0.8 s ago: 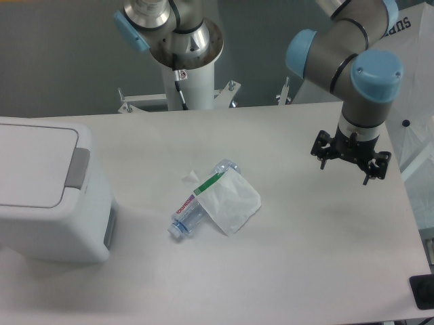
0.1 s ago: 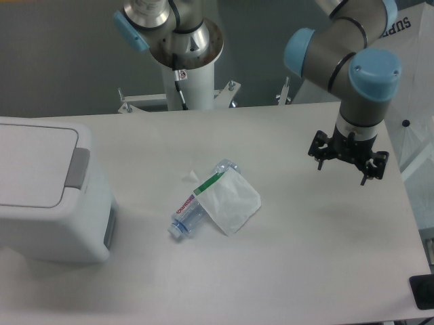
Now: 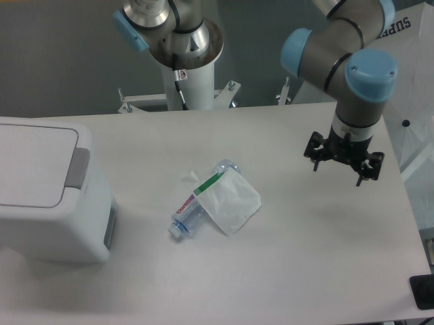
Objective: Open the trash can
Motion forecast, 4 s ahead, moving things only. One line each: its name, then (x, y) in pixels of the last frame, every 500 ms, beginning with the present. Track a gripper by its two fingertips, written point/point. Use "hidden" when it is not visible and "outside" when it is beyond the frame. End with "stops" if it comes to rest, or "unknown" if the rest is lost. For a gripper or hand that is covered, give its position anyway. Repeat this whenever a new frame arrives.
gripper: (361, 182)/(321, 168) (333, 193)/(293, 183) (281, 201)/(235, 197) (212, 189)/(161, 183) (153, 184)/(102, 174) (131, 181)/(81, 169) (133, 183)/(84, 172) (132, 184)/(82, 172) (215, 187)/(165, 179)

